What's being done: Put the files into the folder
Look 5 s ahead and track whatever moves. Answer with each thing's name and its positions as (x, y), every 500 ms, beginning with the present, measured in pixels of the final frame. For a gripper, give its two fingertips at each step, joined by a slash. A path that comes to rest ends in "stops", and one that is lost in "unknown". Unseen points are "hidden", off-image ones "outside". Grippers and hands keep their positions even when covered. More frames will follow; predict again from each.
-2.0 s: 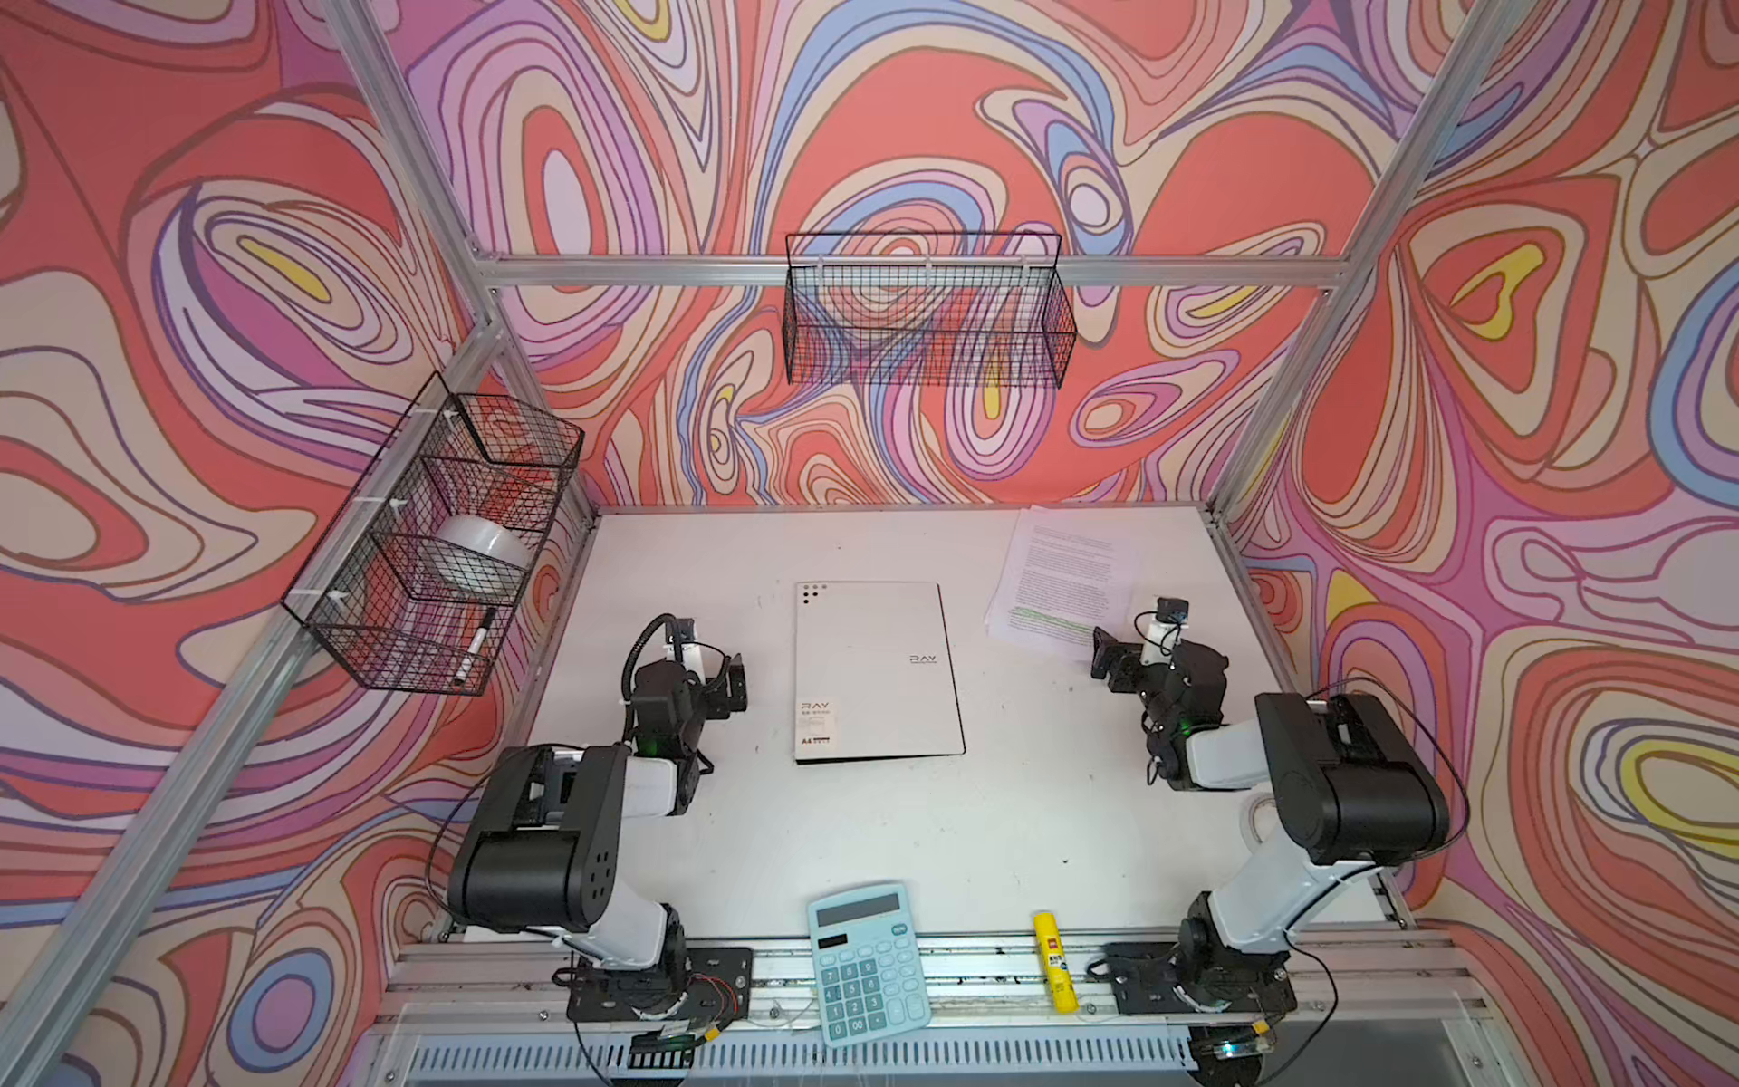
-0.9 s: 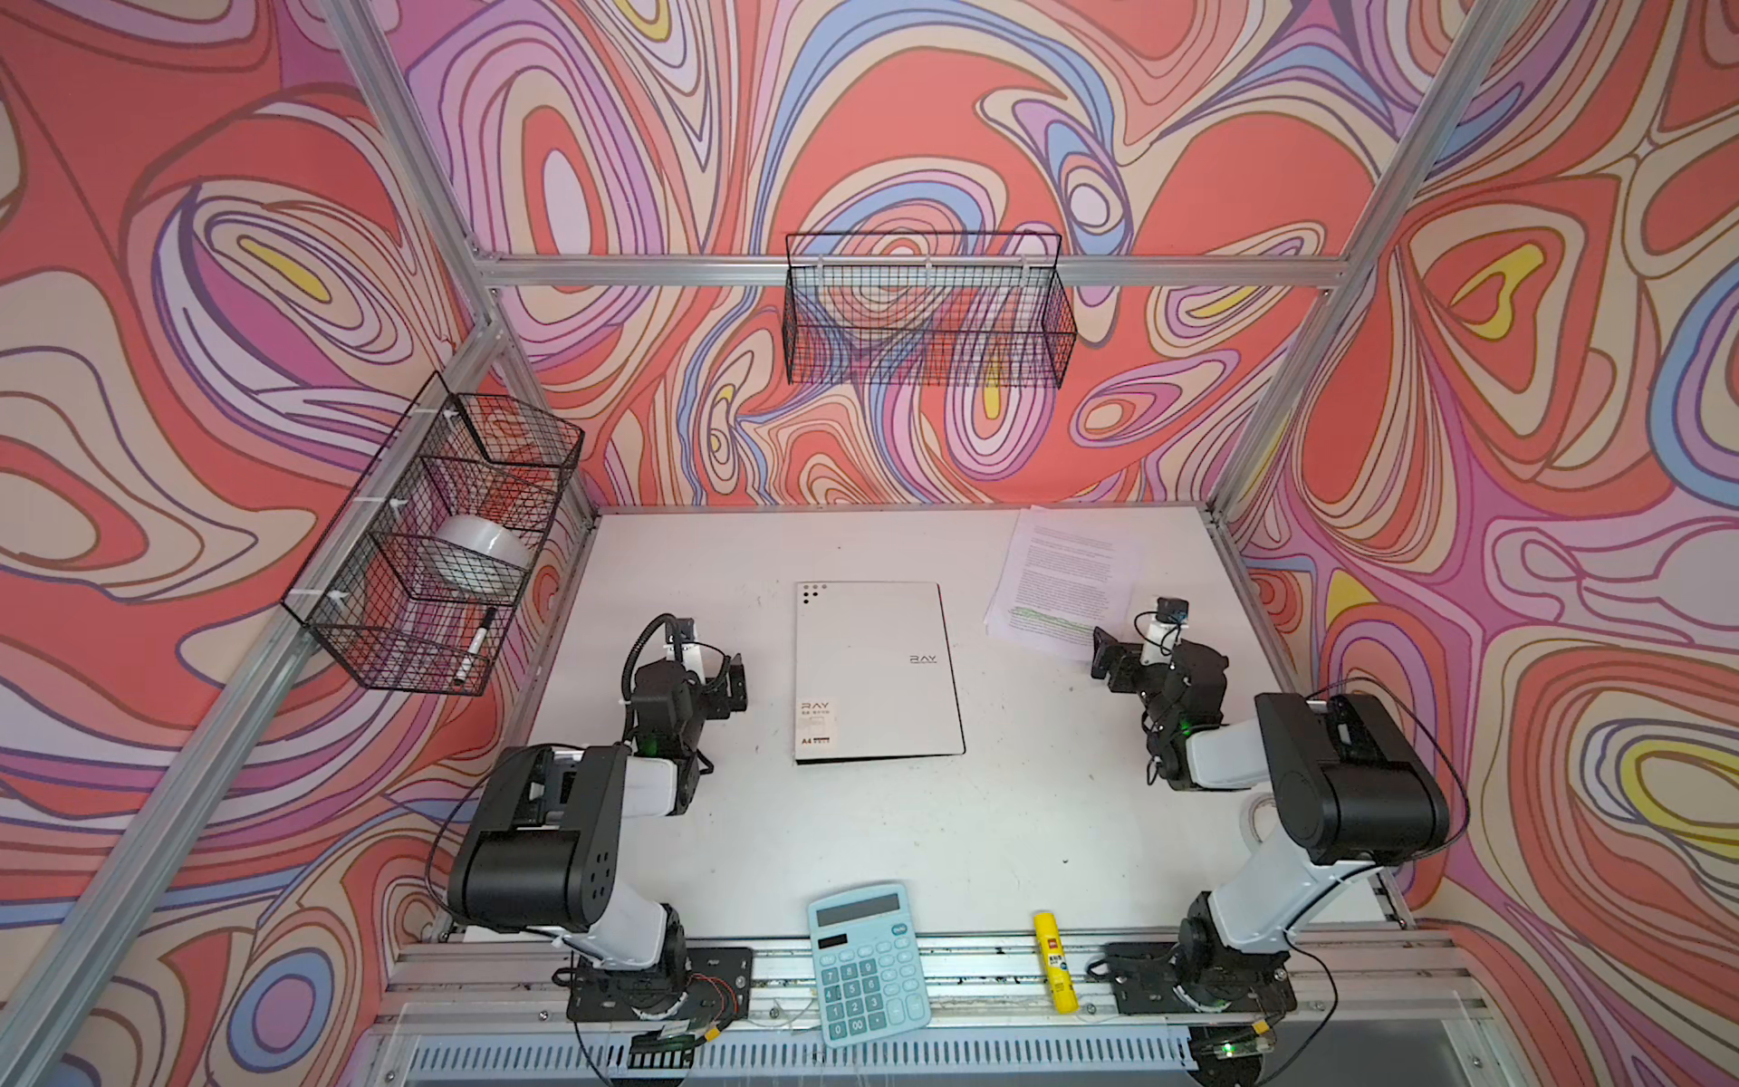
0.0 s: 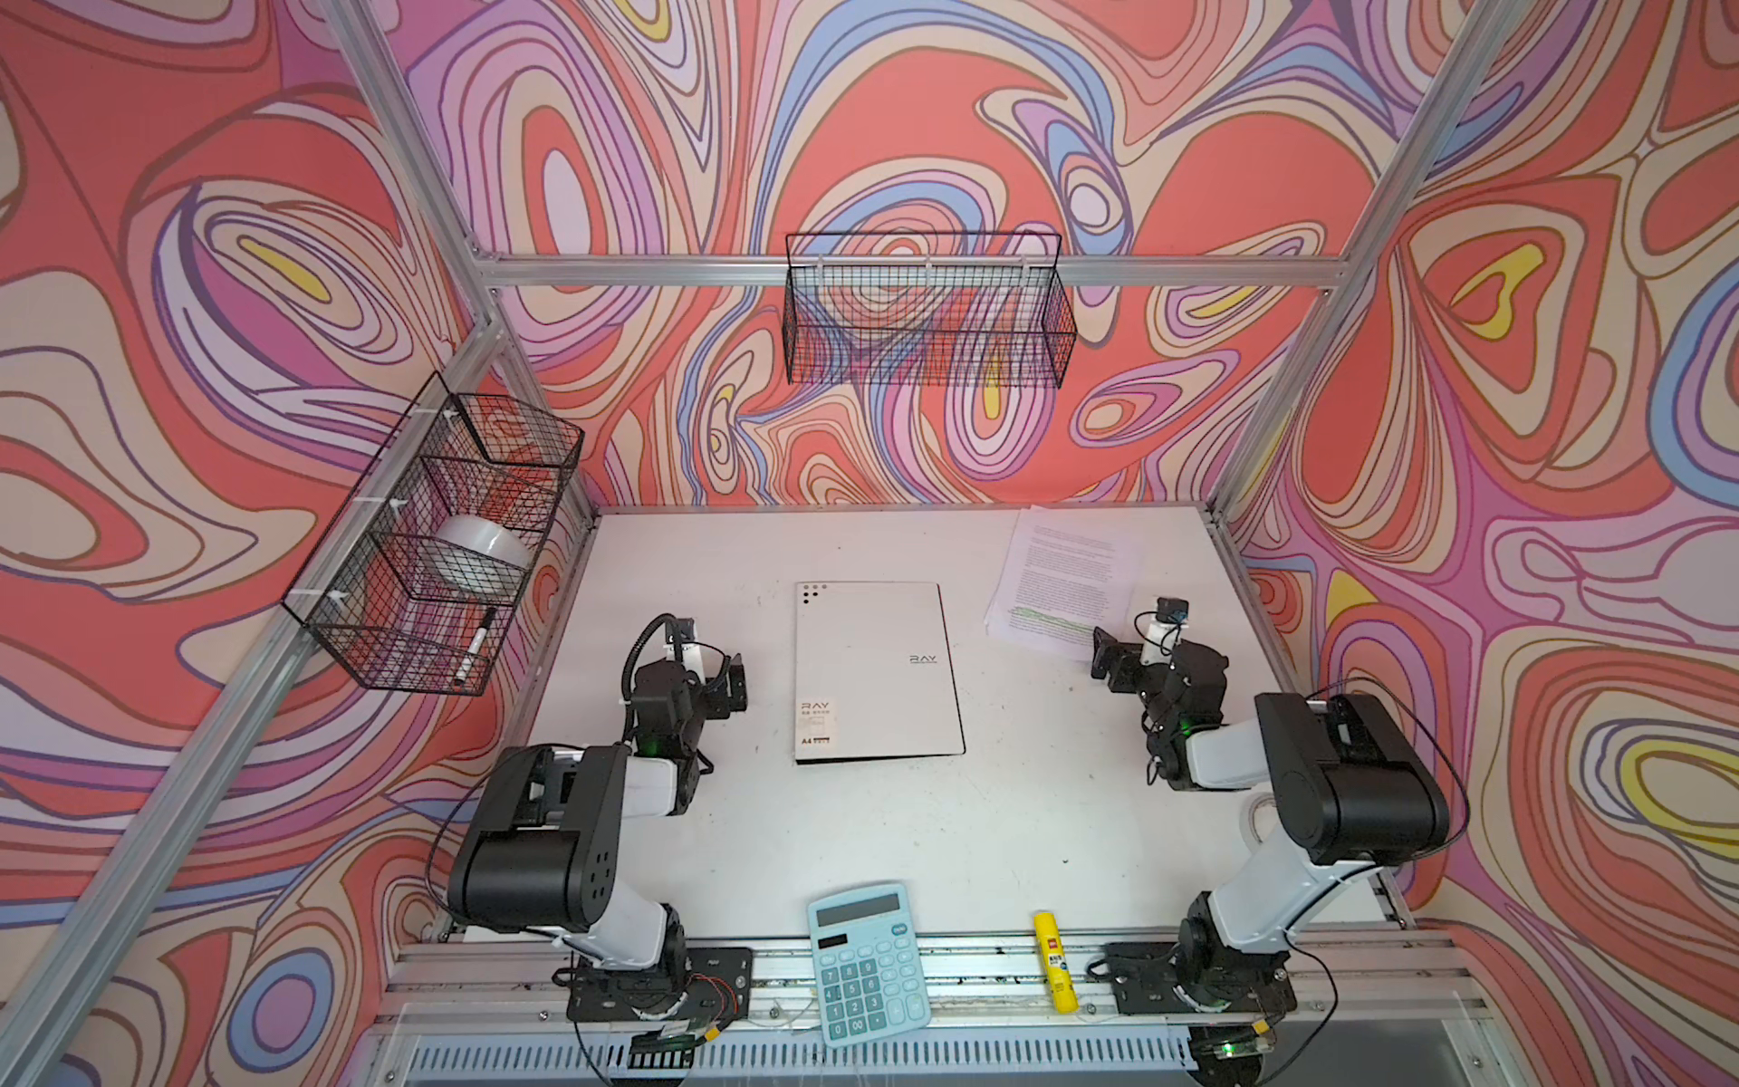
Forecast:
robot's left gripper: (672, 660)/(736, 658) (680, 657)/(743, 660) (679, 613)/(746, 627) (717, 644)/(767, 702) (787, 703)/(794, 775) (830, 700)/(832, 769) (852, 689)/(853, 753) (849, 680)/(852, 741) (845, 670)/(852, 727) stops
robot's right gripper: (1096, 631)/(1155, 634) (1096, 629)/(1156, 633) (1121, 584)/(1184, 598) (1063, 606)/(1112, 629) (1004, 648)/(1047, 671) (998, 664)/(1037, 690) (988, 650)/(1024, 674) (980, 654)/(1011, 678) (972, 669)/(1000, 693) (957, 689)/(984, 713) (935, 691)/(962, 714)

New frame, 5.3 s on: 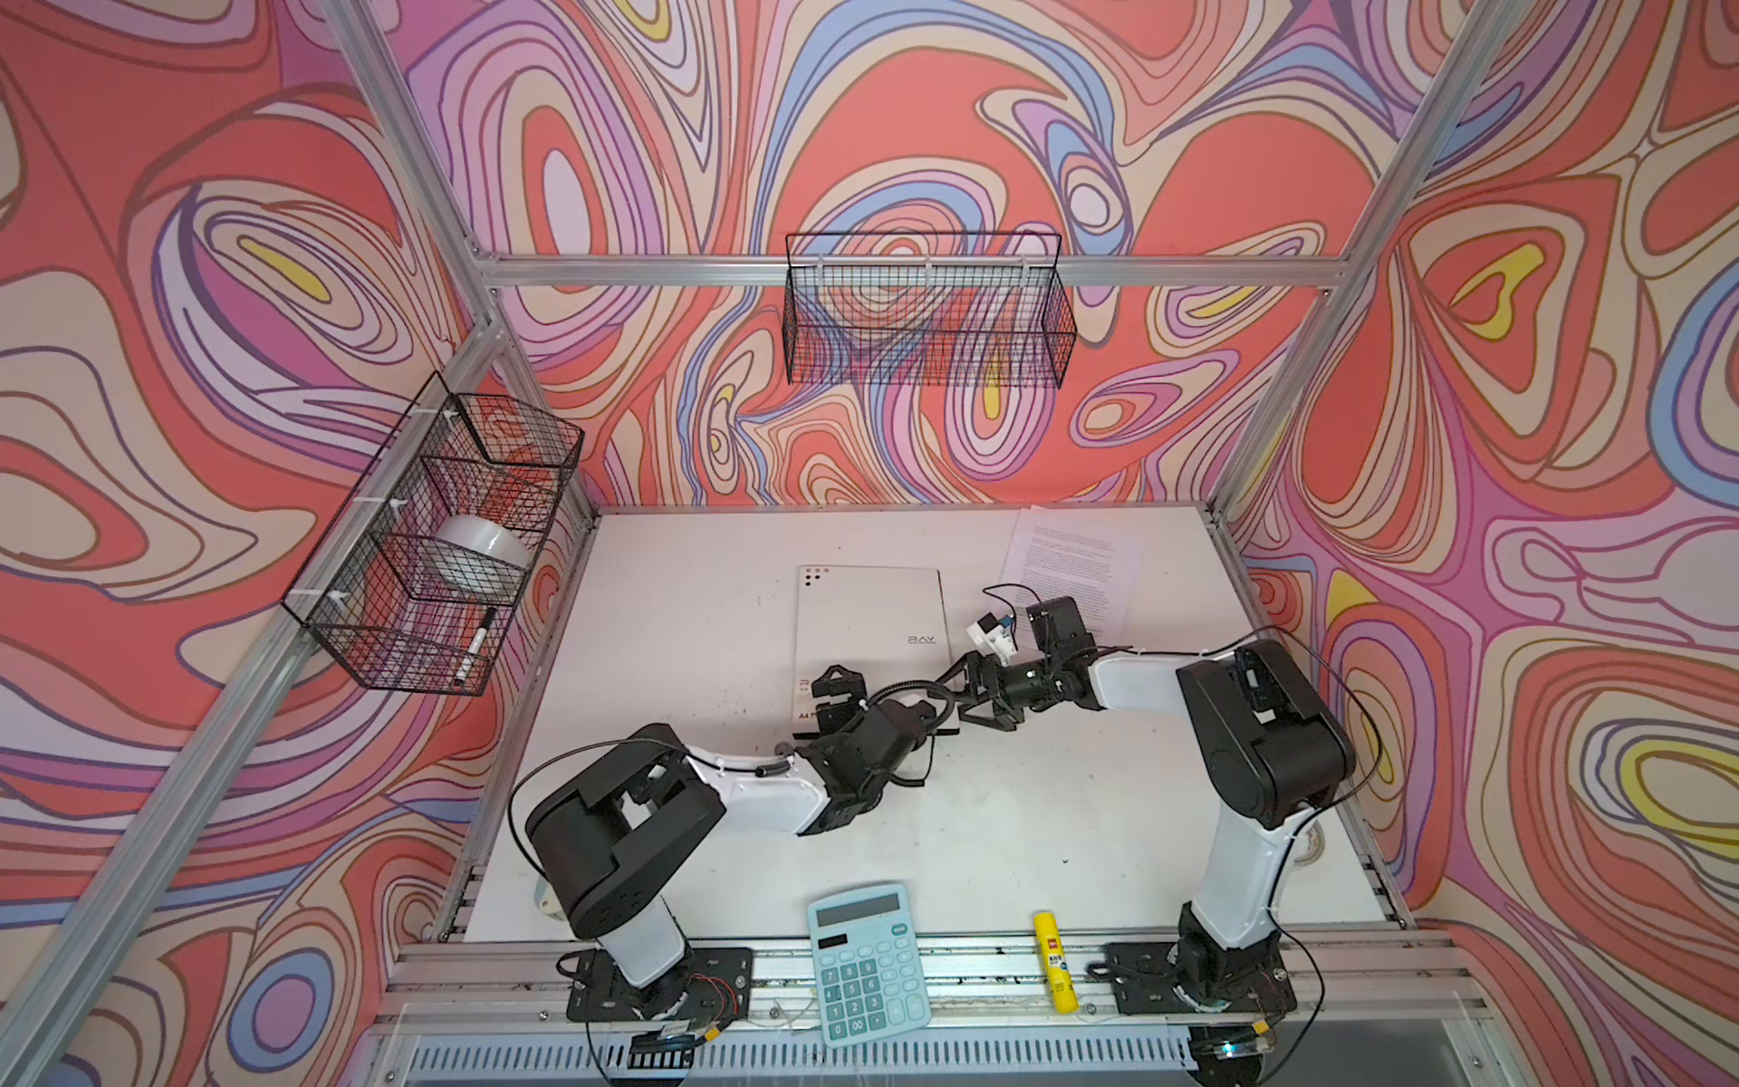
robot's left gripper: (836, 667)/(847, 723) (834, 672)/(844, 731) (771, 615)/(814, 671) (709, 630)/(773, 661) (701, 650)/(767, 663) (720, 656)/(782, 658) (733, 654)/(792, 651) (743, 658)/(800, 650) (768, 672)/(819, 657) (783, 671)/(830, 652) (782, 668)/(827, 650)
robot's right gripper: (928, 692)/(954, 715) (922, 682)/(944, 707) (919, 670)/(938, 697) (918, 665)/(935, 692) (916, 664)/(934, 691) (916, 664)/(934, 691) (916, 666)/(933, 692) (916, 664)/(933, 691) (908, 646)/(923, 672) (886, 632)/(901, 656) (862, 622)/(881, 642)

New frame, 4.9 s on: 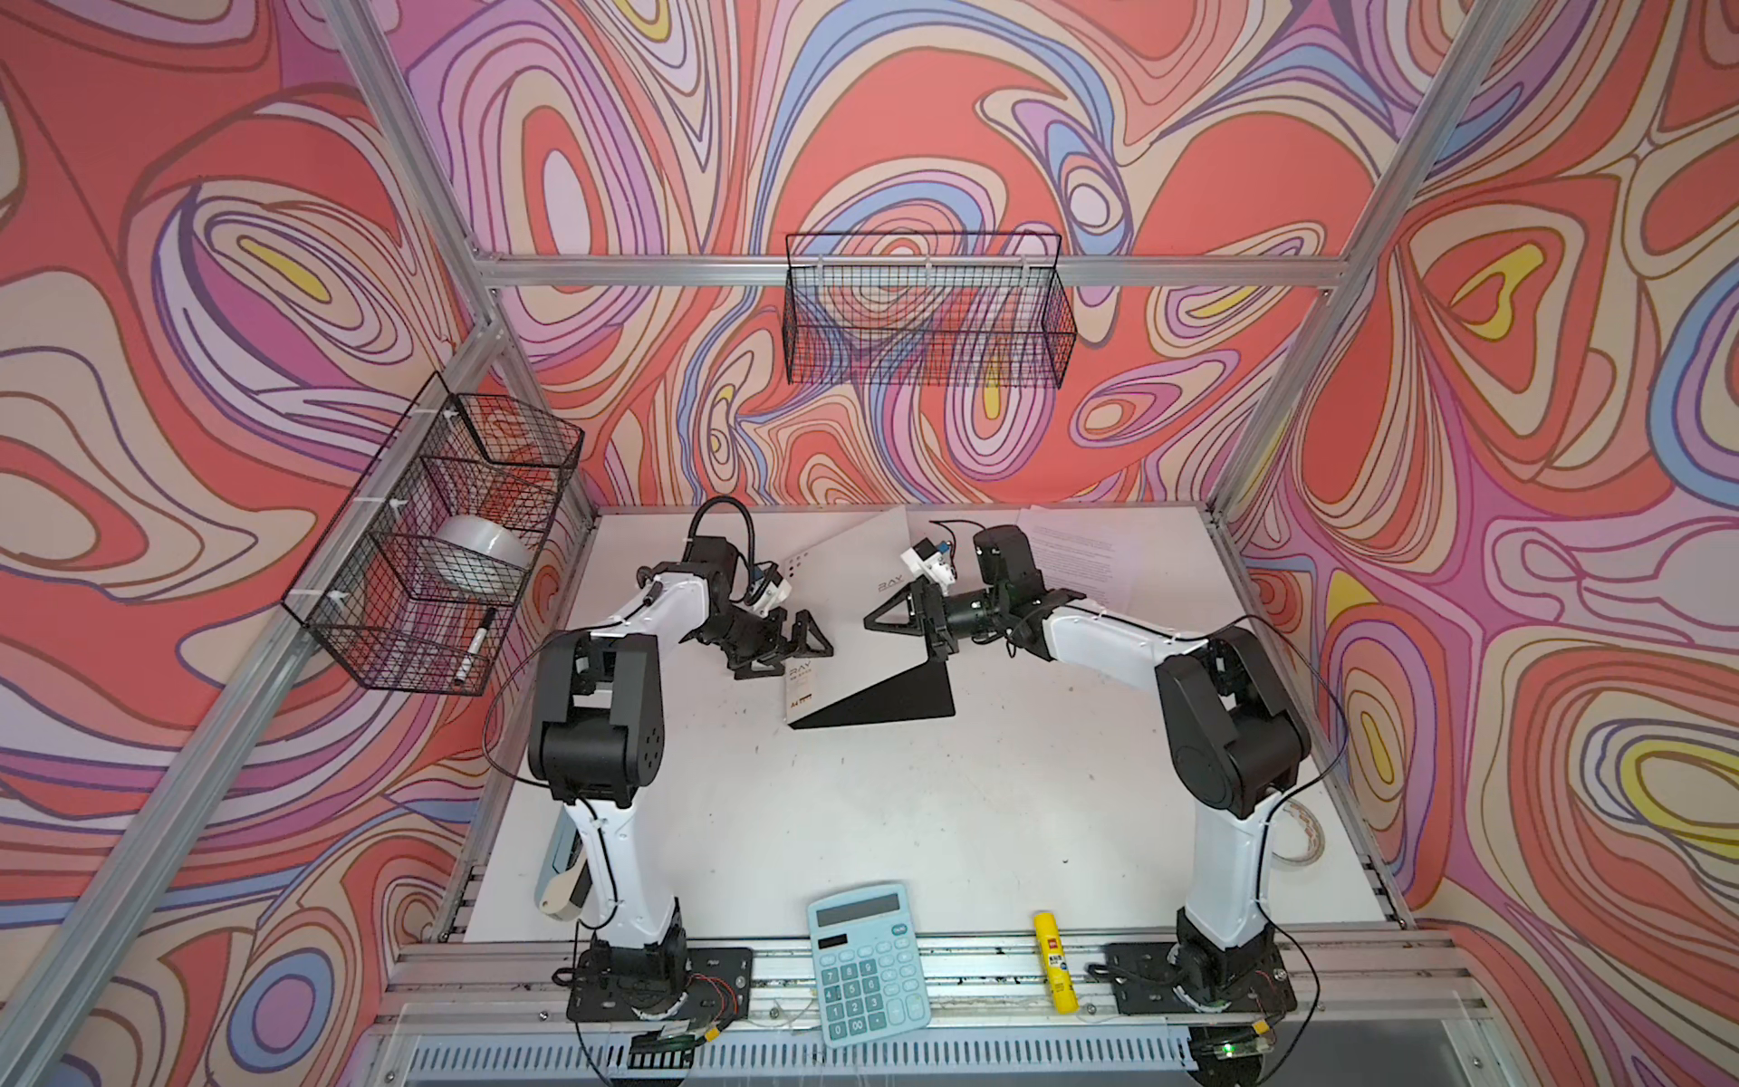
white folder with black inside: (861, 628) (860, 628) (854, 630) (858, 635) (851, 636) (842, 636) (830, 640) (834, 665) (839, 684) (849, 683) (859, 685)
robot's left gripper: (784, 671)/(829, 653) (767, 644)/(811, 625) (759, 569)/(805, 552) (758, 546)/(804, 526) (737, 555)/(789, 537) (736, 565)/(764, 557) (741, 581)/(742, 580) (725, 616)/(726, 616) (731, 638)/(732, 638) (746, 638)/(747, 637) (752, 638)/(753, 638)
robot's right gripper: (865, 623)/(883, 644) (848, 616)/(868, 634) (817, 599)/(837, 611) (786, 601)/(807, 611) (750, 602)/(766, 614) (746, 605)/(760, 619) (762, 630)/(788, 638) (827, 663)/(865, 660) (860, 692)/(882, 689) (862, 722)/(880, 720) (852, 715)/(866, 714)

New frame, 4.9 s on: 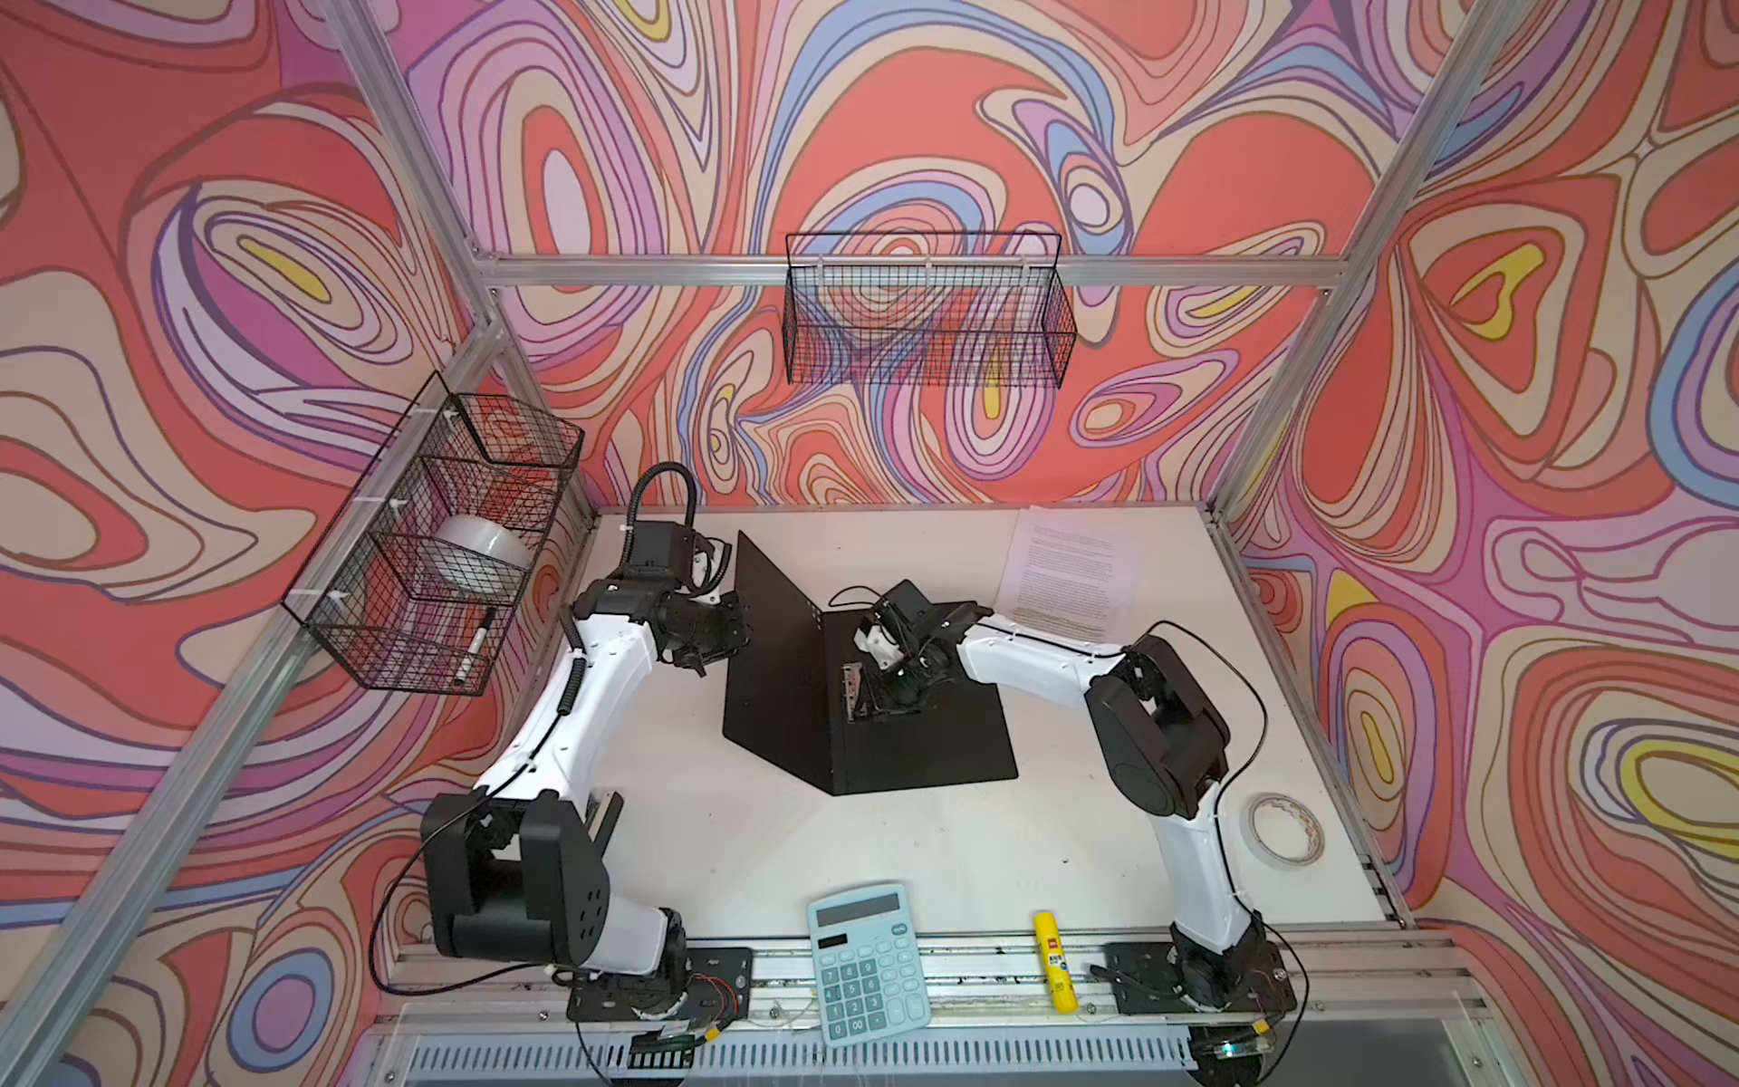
robot's right gripper: (854, 718)/(869, 717) (851, 718)/(860, 718) (850, 720)/(855, 719) (852, 720)/(853, 720) (854, 720)/(855, 720) (855, 716)/(856, 716) (859, 710)/(860, 710) (858, 705)/(858, 705) (851, 698)/(861, 696) (850, 693)/(866, 690) (868, 676)/(886, 672)

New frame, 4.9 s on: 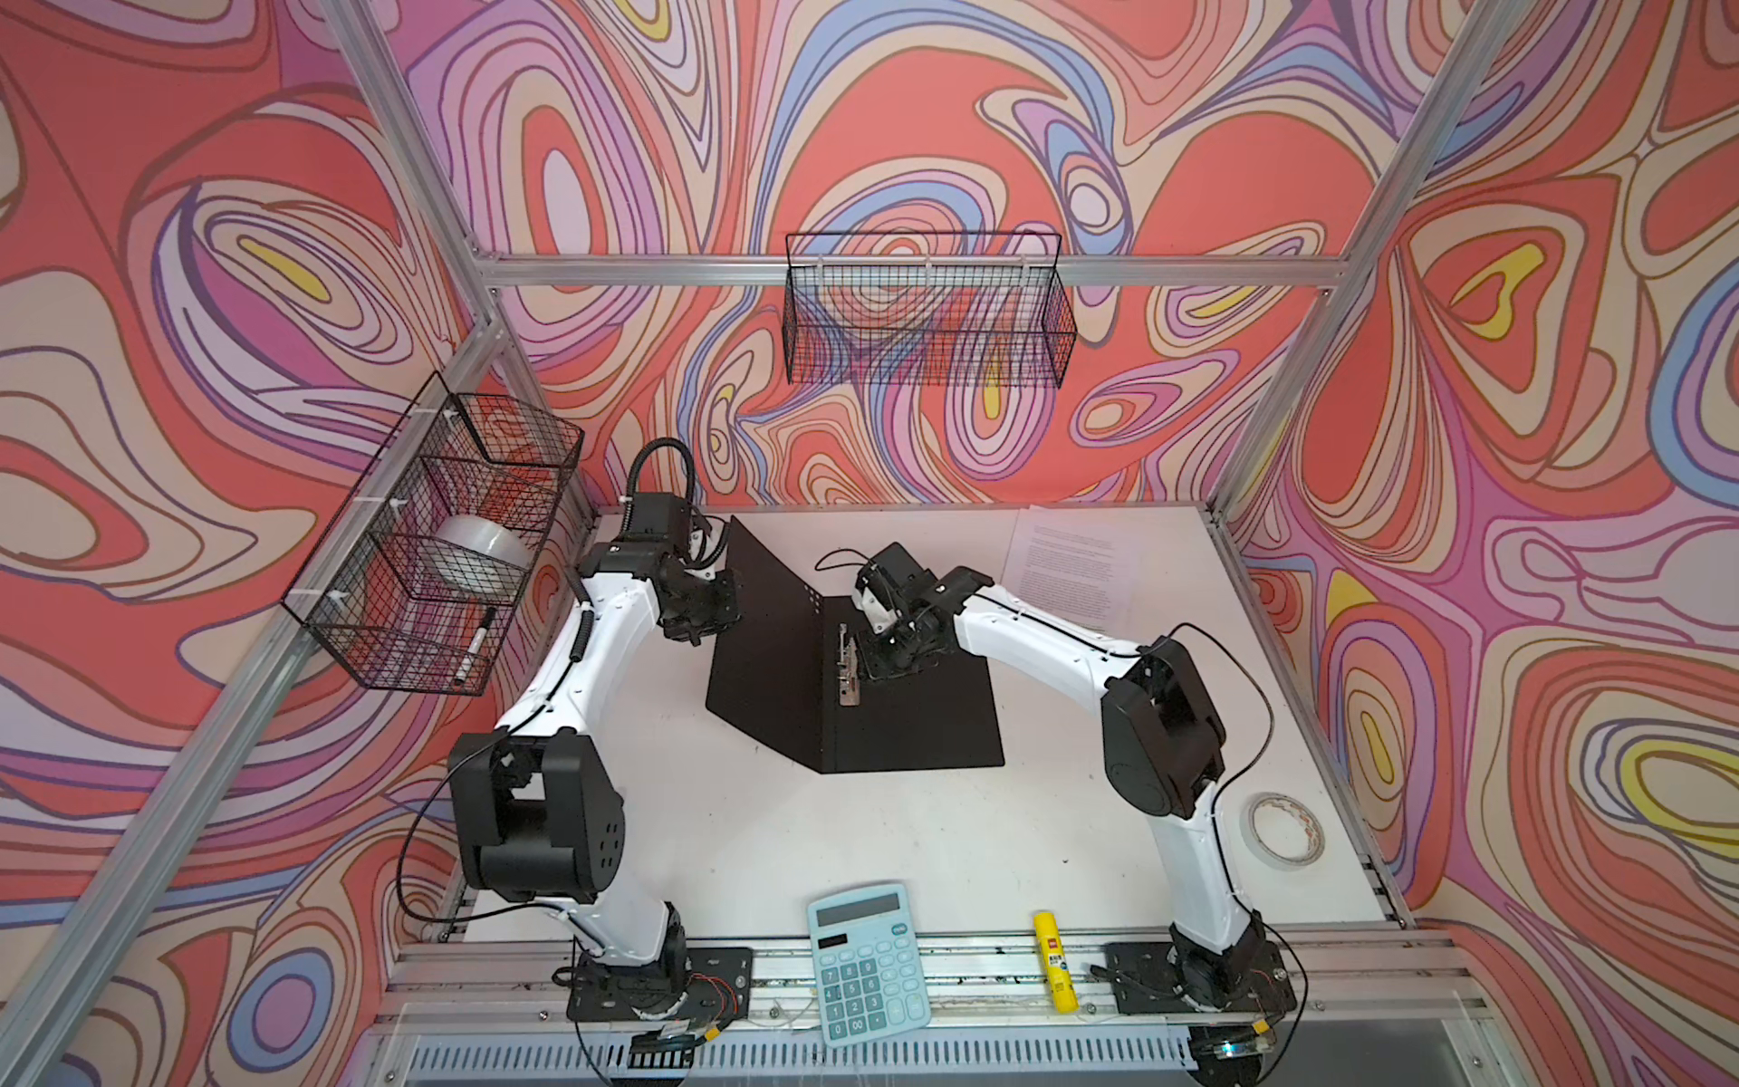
robot's left gripper: (737, 618)/(739, 618) (691, 622)/(734, 614) (668, 617)/(736, 606) (682, 610)/(744, 599) (761, 564)/(827, 595) (768, 610)/(829, 643) (769, 627)/(828, 659) (780, 629)/(839, 656) (792, 622)/(849, 645) (791, 636)/(848, 658) (791, 637)/(848, 658)
robot's right gripper: (859, 675)/(877, 671) (904, 694)/(923, 691) (908, 684)/(928, 682) (907, 684)/(929, 681) (1012, 600)/(1045, 606) (1093, 636)/(1127, 651) (1112, 636)/(1146, 651) (1104, 644)/(1137, 659) (1094, 646)/(1127, 660) (1100, 646)/(1129, 656) (1108, 653)/(1127, 658)

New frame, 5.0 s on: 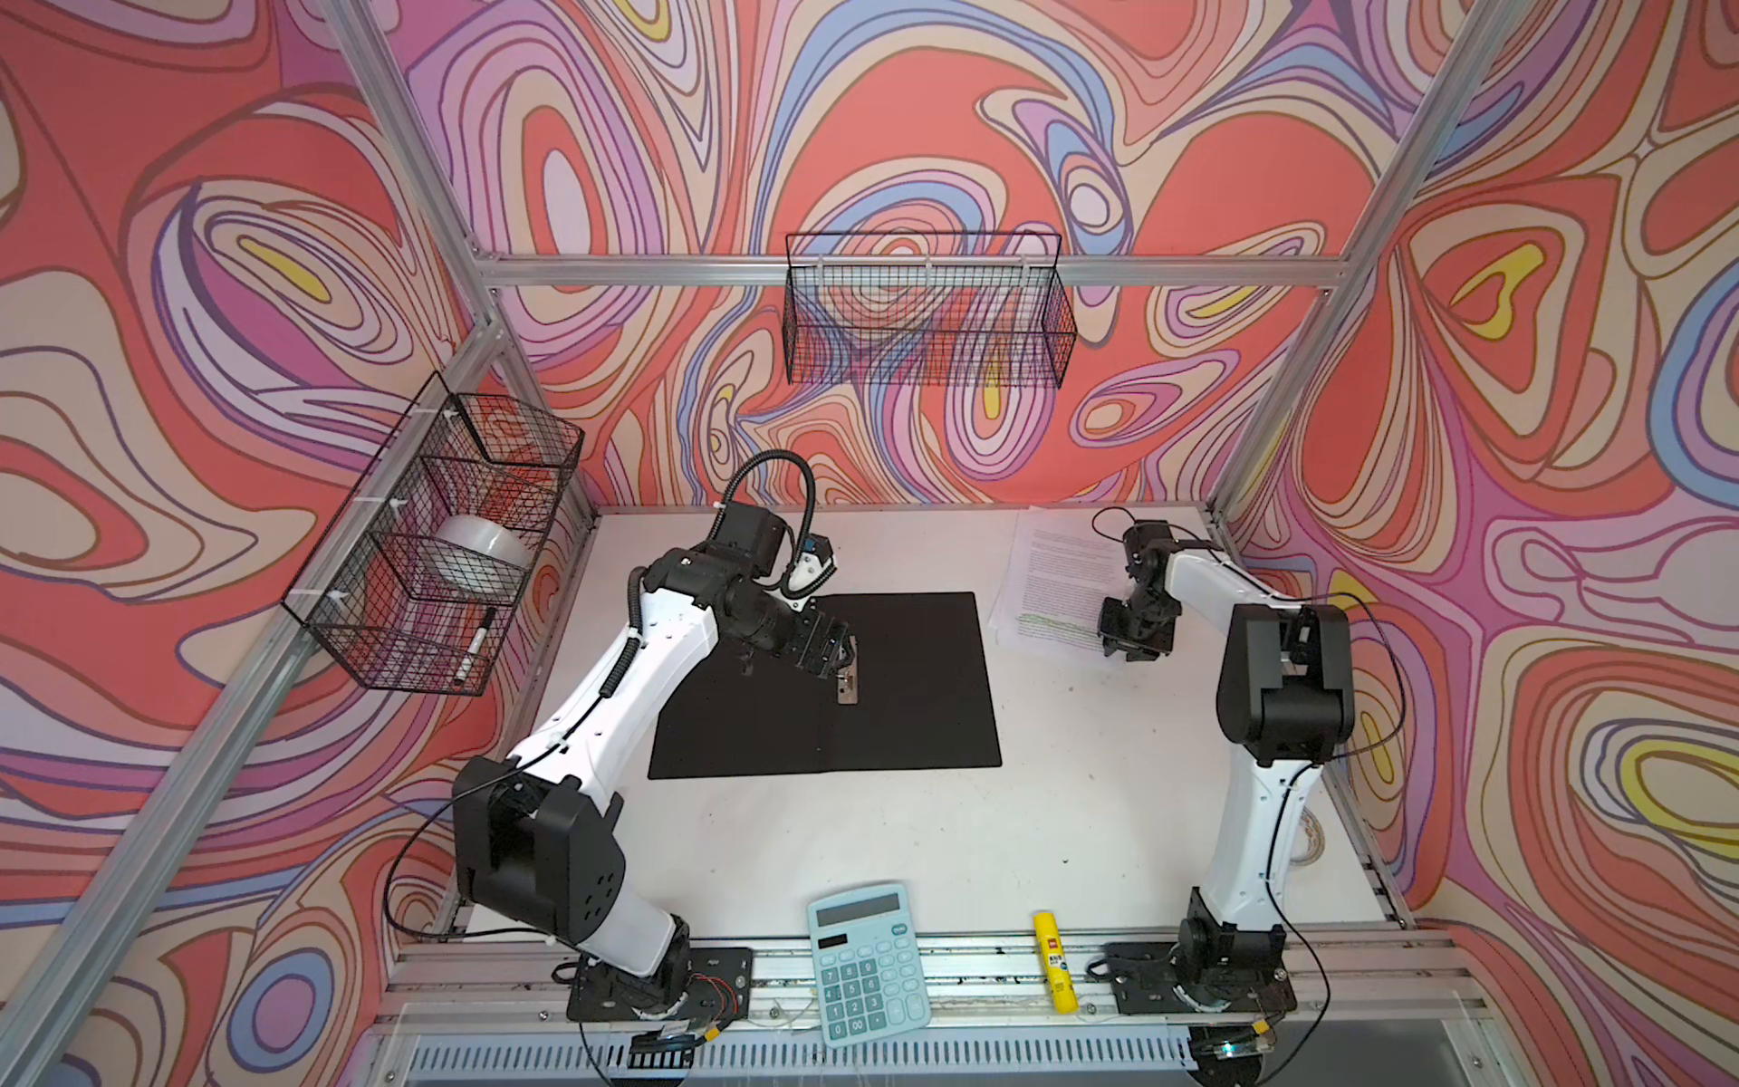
printed paper sheets: (1065, 590) (1068, 594) (1068, 597) (1068, 601) (1070, 602) (1077, 606) (1079, 608) (1083, 618) (1084, 635) stops
robot's left gripper: (791, 637)/(848, 658) (792, 632)/(849, 654) (811, 604)/(864, 623) (796, 642)/(851, 660) (800, 640)/(856, 657) (801, 643)/(856, 659) (803, 649)/(858, 664) (807, 649)/(861, 662) (854, 618)/(903, 629) (932, 628)/(979, 639) (952, 662)/(999, 667)
robot's right gripper: (1108, 653)/(1127, 658) (1121, 670)/(1122, 670) (1110, 658)/(1135, 667) (1094, 643)/(1123, 655) (1095, 649)/(1124, 661) (1110, 650)/(1141, 661) (1108, 650)/(1140, 661) (1112, 656)/(1141, 666) (1117, 698)/(1148, 708) (1143, 637)/(1176, 653) (1131, 650)/(1161, 666)

